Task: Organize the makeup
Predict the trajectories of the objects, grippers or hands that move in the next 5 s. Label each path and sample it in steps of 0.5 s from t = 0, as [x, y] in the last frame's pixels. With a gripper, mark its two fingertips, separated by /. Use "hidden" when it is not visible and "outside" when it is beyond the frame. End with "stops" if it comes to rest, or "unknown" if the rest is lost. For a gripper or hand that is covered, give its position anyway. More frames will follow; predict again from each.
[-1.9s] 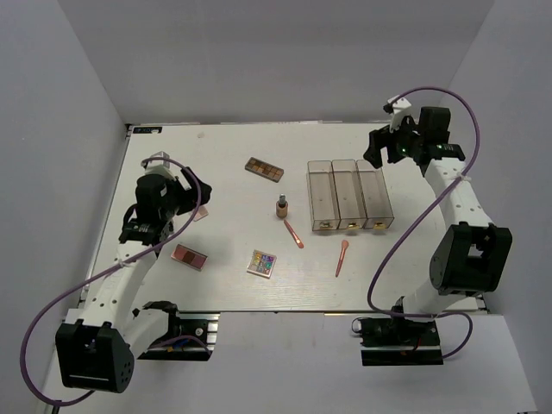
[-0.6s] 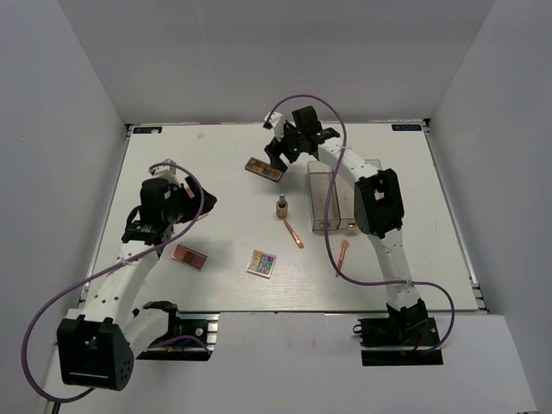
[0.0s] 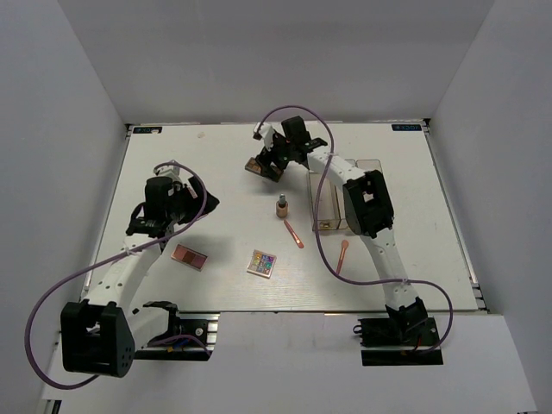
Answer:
brown eyeshadow palette: [264, 169] [264, 169] [263, 170] [265, 174] [280, 175] [306, 174] [326, 178] [325, 185] [321, 196] stops
robot's left gripper: [199, 209]/[218, 201] [201, 210]/[219, 202] [201, 208]/[219, 200] [201, 206]/[219, 198] [201, 207]/[219, 198] [199, 210]/[217, 200] [201, 209]/[219, 200] [201, 210]/[219, 200] [197, 214]/[216, 203] [187, 210]/[206, 199] [182, 209]/[202, 202]
robot's right gripper: [262, 174]/[272, 156] [263, 177]/[272, 160] [265, 178]/[270, 165] [267, 180]/[272, 168] [266, 167]/[273, 156] [303, 166]/[314, 156] [322, 182]/[337, 177] [321, 188]/[336, 184] [315, 188]/[335, 184] [315, 184]/[339, 177] [320, 181]/[343, 174]

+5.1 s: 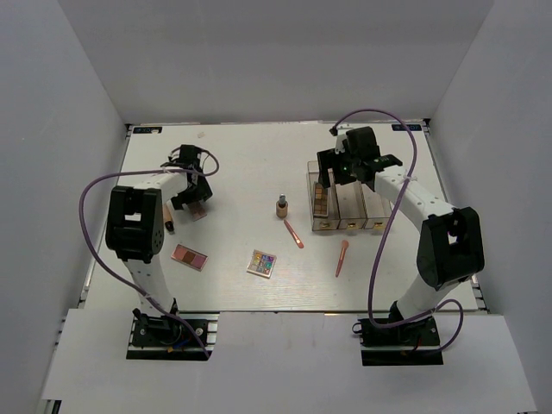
long pink eyeshadow palette: [193, 203] [199, 201] [261, 147] [319, 173] [326, 179] [322, 187] [321, 197] stops
robot's left gripper: [182, 208]/[203, 200] [190, 203]/[205, 198] [253, 150]/[265, 147] [313, 173]/[324, 170] [317, 181]/[330, 177] [317, 185]/[331, 182] [316, 181]/[335, 177] [299, 161]/[308, 160] [224, 204]/[247, 195] [195, 262]/[214, 243] [186, 265]/[203, 245]
robot's right gripper: [320, 181]/[343, 174] [320, 181]/[343, 174] [339, 175]/[339, 175] [355, 167]/[355, 167] [358, 169]/[358, 169] [358, 169]/[359, 169] [356, 171]/[359, 170] [330, 188]/[337, 181] [295, 237]/[293, 215] [282, 231]/[285, 217] [280, 229]/[283, 217]

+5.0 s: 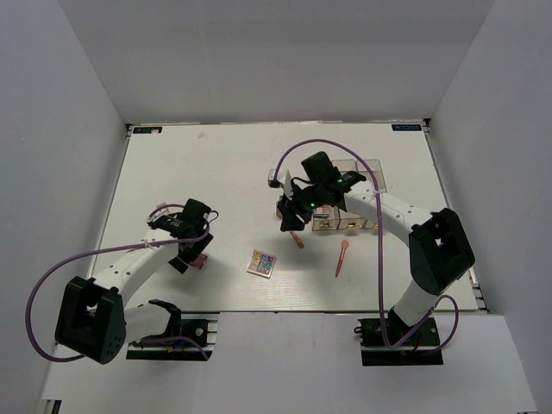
pink blush palette: [189, 257] [189, 257] [195, 248] [230, 203] [296, 164] [323, 182] [322, 194] stops
robot's left gripper: [186, 265]/[203, 245] [184, 265]/[199, 249] [185, 261]/[196, 249] [226, 203]/[238, 195] [294, 165]/[304, 161] [321, 183]/[332, 179] [317, 184]/[333, 180] [308, 156]/[314, 155] [232, 193]/[255, 185] [211, 202]/[234, 192] [197, 207]/[221, 196]
robot's right gripper: [280, 229]/[283, 217] [282, 231]/[286, 217] [283, 235]/[286, 219] [295, 217]/[295, 215] [339, 188]/[339, 188] [353, 185]/[353, 185] [345, 188]/[351, 185] [321, 217]/[326, 198] [286, 260]/[283, 235] [268, 270]/[270, 246] [257, 272]/[263, 249]

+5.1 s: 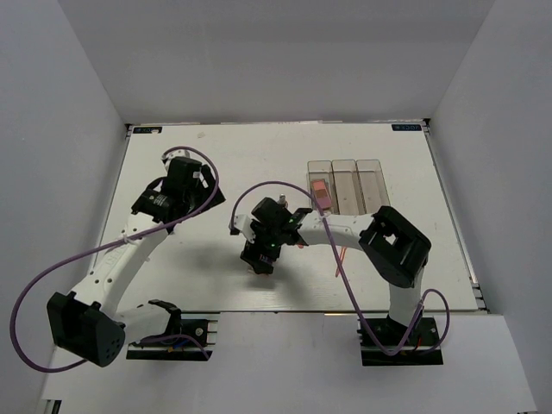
colorful square glitter palette: [261, 263] [261, 263] [261, 263] [261, 262] [261, 261] [271, 256] [287, 214] [320, 183] [322, 184] [324, 185] [322, 190]
robot's left gripper: [196, 208]/[220, 196] [191, 212]/[215, 200] [191, 213]/[215, 201] [191, 215]/[215, 203] [191, 216]/[215, 204] [190, 217]/[214, 204] [192, 217]/[215, 205] [194, 219]/[217, 206] stops
robot's right gripper: [256, 272]/[261, 249] [253, 271]/[260, 247] [253, 271]/[260, 247] [253, 270]/[262, 247] [254, 268]/[261, 248] [262, 266]/[270, 246] [272, 222]/[284, 203] [306, 188]/[324, 176] [309, 186]/[329, 177] stops

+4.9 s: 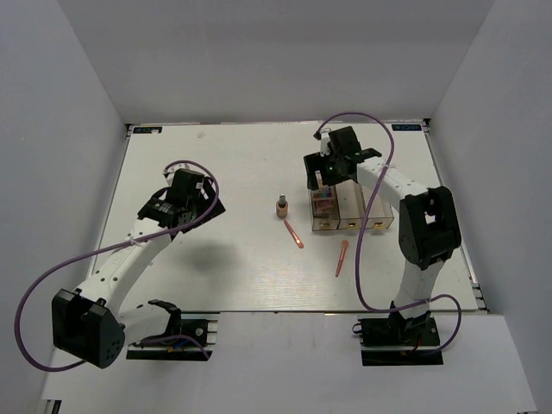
small foundation bottle: [282, 206] [282, 206] [282, 206] [282, 206] [283, 201] [291, 190] [343, 164] [344, 179] [346, 183] stops
beige tube with black cap: hidden hidden hidden hidden hidden hidden [165, 216] [165, 216] [165, 216] [168, 215] [194, 198]
robot's left gripper: [198, 221]/[221, 209] [200, 223]/[220, 212] [199, 222]/[221, 211] [198, 222]/[220, 211] [198, 222]/[220, 211] [197, 223]/[219, 211] [174, 221]/[197, 208] [157, 223]/[181, 210] [157, 227]/[179, 216] [161, 221]/[173, 216] [186, 202]/[195, 198]
robot's right gripper: [309, 186]/[331, 179] [295, 193]/[303, 175] [292, 211]/[296, 190] [280, 216]/[282, 195] [277, 208]/[279, 198] [284, 187]/[287, 177] [338, 164]/[347, 157] [338, 180]/[346, 174] [337, 180]/[352, 169] [343, 168]/[359, 156] [347, 164]/[362, 156]

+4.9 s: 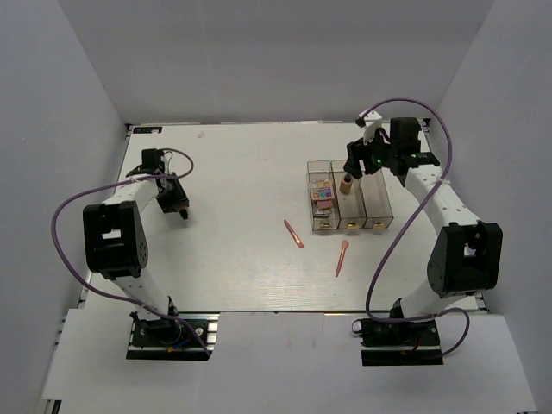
beige tube with black cap: [180, 205] [266, 163] [314, 175] [345, 188] [349, 206] [349, 209] [349, 210] [349, 210] [349, 210] hidden [349, 210]
robot's left gripper: [179, 209]/[188, 205] [267, 166]/[274, 163] [335, 185]/[342, 183] [344, 190]/[352, 187] [343, 202]/[356, 195] [348, 192]/[354, 190] [313, 169]/[321, 167] [273, 208]/[292, 201] [271, 213]/[291, 205] [279, 221]/[297, 213] [282, 227]/[299, 219]
robot's right gripper: [345, 167]/[361, 157] [370, 150]/[370, 150] [384, 151]/[384, 151] [389, 155]/[391, 155] [387, 157]/[389, 157] [362, 175]/[366, 172] [343, 230]/[341, 219] [343, 257]/[334, 245] [347, 263]/[337, 254] [342, 263]/[338, 260] [336, 267]/[335, 265]

